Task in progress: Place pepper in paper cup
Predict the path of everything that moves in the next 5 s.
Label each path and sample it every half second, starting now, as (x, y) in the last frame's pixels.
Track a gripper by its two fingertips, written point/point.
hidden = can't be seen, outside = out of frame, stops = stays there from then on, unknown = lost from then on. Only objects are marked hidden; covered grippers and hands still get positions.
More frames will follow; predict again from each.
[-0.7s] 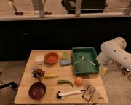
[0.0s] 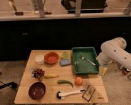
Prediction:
robot's right gripper: (101, 76)/(97, 61) (101, 76)/(97, 61) (100, 77)/(97, 62) (99, 80)/(96, 64) (98, 84)/(95, 68) (96, 88)/(93, 71) (93, 93)/(90, 75) (87, 98)/(83, 79) (81, 102)/(77, 83) outside/(75, 86) outside/(72, 88)

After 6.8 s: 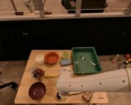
green chili pepper: hidden (65, 82) (65, 82) (65, 82) (65, 82) (65, 82) (64, 81) (63, 79) (62, 77) (61, 75) (59, 73)
robot's right gripper: (64, 102)/(63, 87) (65, 100)/(64, 82) (63, 95)/(63, 78) (64, 88)/(65, 73) (64, 89)/(64, 75) (63, 89)/(63, 76) (63, 84)/(63, 80) (63, 82)/(63, 81) (63, 82)/(63, 81) (63, 82)/(63, 81) (63, 80)/(63, 79)

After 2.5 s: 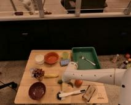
green chili pepper: (65, 82) (64, 81) (63, 79) (62, 77) (61, 75) (59, 73) (58, 72) (57, 70) (56, 68) (54, 66) (53, 64)
robot's right gripper: (63, 89)/(63, 76) (63, 84)/(63, 80) (63, 82)/(63, 81) (63, 82)/(63, 81) (63, 82)/(63, 81) (63, 80)/(63, 79) (62, 77)/(62, 76) (60, 75)/(60, 74) (56, 71)/(56, 70) (53, 68)/(53, 67) (51, 65)/(50, 64)

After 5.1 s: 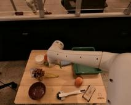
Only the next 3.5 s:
green chili pepper: (53, 64) (51, 62) (50, 60) (48, 58) (47, 57) (45, 55) (44, 53) (42, 51)
robot's right gripper: (50, 64)/(50, 63) (48, 62)/(48, 61) (46, 59)/(46, 58) (45, 57)/(44, 55) (43, 54)/(43, 53) (41, 53)/(41, 52) (40, 52)/(40, 51) (40, 52)/(40, 51)

